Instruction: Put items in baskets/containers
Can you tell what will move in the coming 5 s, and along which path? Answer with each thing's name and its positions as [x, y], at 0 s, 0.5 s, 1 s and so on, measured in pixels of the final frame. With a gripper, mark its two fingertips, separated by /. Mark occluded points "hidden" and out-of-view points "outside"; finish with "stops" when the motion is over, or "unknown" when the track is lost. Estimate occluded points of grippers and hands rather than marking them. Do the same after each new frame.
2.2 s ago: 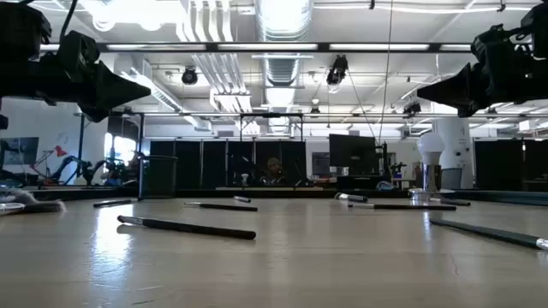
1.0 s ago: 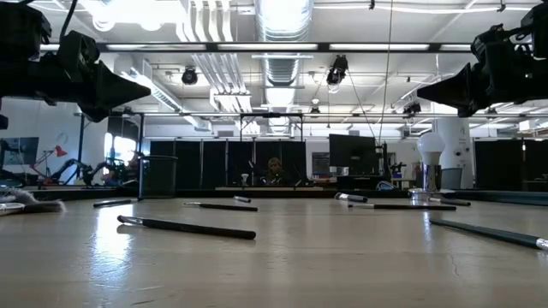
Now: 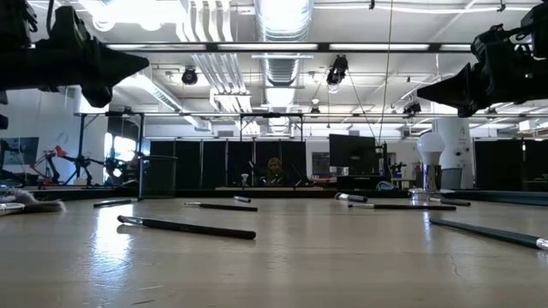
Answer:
fluffy fan makeup brush: [21, 205] [21, 205] [21, 205] [21, 205] [21, 205] [21, 205] [21, 205] [22, 206] [33, 196] [90, 133] [155, 111]
robot's left gripper: [150, 71]/[150, 71] [156, 77]/[156, 77] [175, 97]/[175, 97] [137, 124]/[137, 124] [28, 161]/[41, 162] [33, 175]/[55, 174] [8, 182]/[43, 182] outside/[31, 211] [41, 208]/[45, 208] [119, 116]/[119, 116] [161, 89]/[161, 89]

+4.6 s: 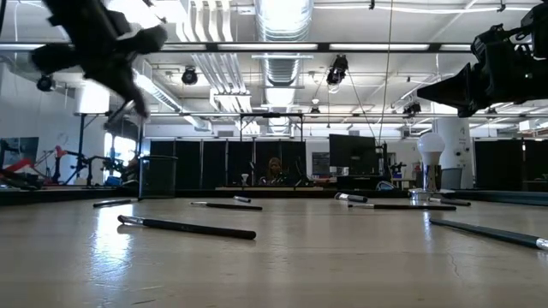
fluffy fan makeup brush: [123, 109] [163, 112] [160, 134] [158, 156] [157, 165] stops
robot's left gripper: [140, 96]/[140, 96] [173, 99]/[173, 99] [161, 107]/[161, 107] [156, 142]/[156, 142] [154, 150]/[160, 149] [160, 119]/[167, 117] [192, 97]/[192, 97] [194, 106]/[194, 106] [195, 113]/[195, 113] [195, 117]/[195, 117] [195, 121]/[195, 121]
robot's right gripper: [418, 94]/[418, 94] [418, 94]/[418, 94] [418, 94]/[418, 94] [418, 94]/[418, 94] [418, 94]/[418, 94] [418, 94]/[418, 94] [418, 94]/[418, 94] [420, 64]/[420, 64] [396, 90]/[396, 90] [356, 153]/[356, 153] [340, 188]/[348, 189]

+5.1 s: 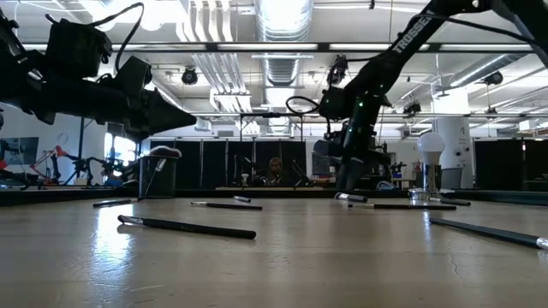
thick black makeup brush: [351, 198] [350, 198] [337, 169] [312, 111] [297, 71] [296, 60] [287, 66] [225, 93] [163, 122] [155, 147] [153, 169]
robot's left gripper: [195, 122]/[195, 122] [193, 131]/[193, 131] [203, 117]/[203, 116] [255, 83]/[256, 72] [284, 62]/[285, 49] [297, 54]/[298, 41] [291, 53]/[292, 51] [222, 80]/[224, 79] [165, 111]/[166, 110] [159, 141]/[161, 141] [153, 155]/[158, 155]
robot's right gripper: [338, 189]/[347, 190] [337, 199]/[340, 199] [316, 157]/[316, 157] [288, 67]/[288, 67] [284, 37]/[284, 37] [285, 25]/[285, 25] [286, 22]/[286, 26] [306, 46]/[306, 47] [316, 59]/[316, 59] stops

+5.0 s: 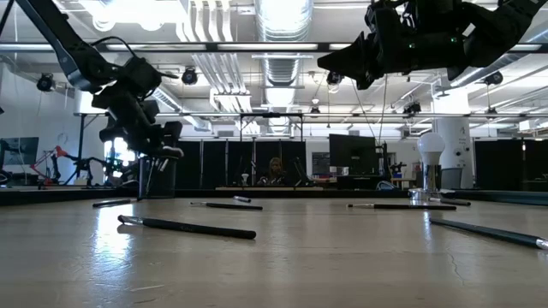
thin fine-tipped black brush: [402, 206] [402, 206] [402, 206] [402, 206] [402, 206] [402, 206] [401, 201] [385, 164] [359, 97] [348, 69] [344, 56]
robot's left gripper: [153, 155]/[158, 155] [164, 129]/[168, 128] [204, 99]/[204, 99] [214, 115]/[214, 115] [247, 130]/[247, 130] [248, 130]/[248, 130] [250, 132]/[250, 132] [263, 115]/[264, 109] [306, 82]/[307, 72] [325, 64]/[326, 53] [342, 42]/[344, 30]
robot's right gripper: [317, 62]/[317, 62] [313, 63]/[313, 63] [332, 116]/[332, 116] [360, 149]/[361, 151] [362, 190]/[365, 192] [358, 211]/[358, 211] [362, 200]/[361, 200] [348, 132]/[348, 132] [351, 54]/[351, 54] [343, 25]/[343, 25] [341, 18]/[341, 18]

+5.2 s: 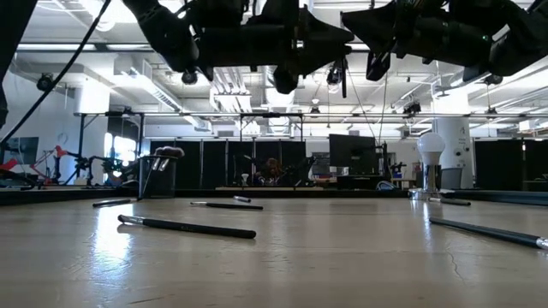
thin fine-tipped black brush: [343, 56] [329, 65] [284, 90] [232, 118] [180, 147] [164, 171] [161, 175] stops
robot's left gripper: [348, 48]/[351, 37] [340, 48]/[340, 47] [269, 91]/[269, 91] [186, 106]/[186, 106] [172, 134]/[172, 134] [172, 153]/[173, 153] [166, 148]/[172, 148] [198, 106]/[199, 105] [199, 92]/[199, 91] [201, 100]/[201, 100] [201, 105]/[201, 105]
robot's right gripper: [341, 18]/[341, 18] [343, 17]/[341, 22] [345, 58]/[343, 62] [346, 69]/[346, 70] [347, 70]/[347, 70] [347, 72]/[347, 72] [347, 72]/[347, 72] [347, 102]/[347, 103] [365, 131]/[365, 131] [476, 144]/[476, 144] outside

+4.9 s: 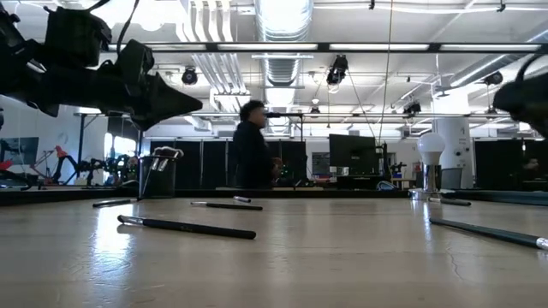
slim black eyeshadow brush: hidden hidden [545, 216] [545, 215] [524, 181] [412, 127] [352, 72] [325, 57] [313, 55] [275, 64] [226, 108]
robot's left gripper: [201, 106]/[201, 106] [202, 104]/[202, 104] [202, 104]/[202, 104] [202, 105]/[202, 104] [207, 100]/[207, 100] [233, 90]/[235, 79] [305, 57]/[307, 42] [321, 40]/[323, 24] [321, 32]/[321, 30] [286, 50]/[287, 49] [235, 98]/[235, 98]
robot's right gripper: outside outside outside [544, 222]/outside [482, 175]/[483, 175] [369, 87]/[369, 87] [335, 25]/[335, 25] [314, 6]/[314, 6] [305, 8]/[305, 8] [328, 23]/[327, 31] [352, 57]/[352, 57]

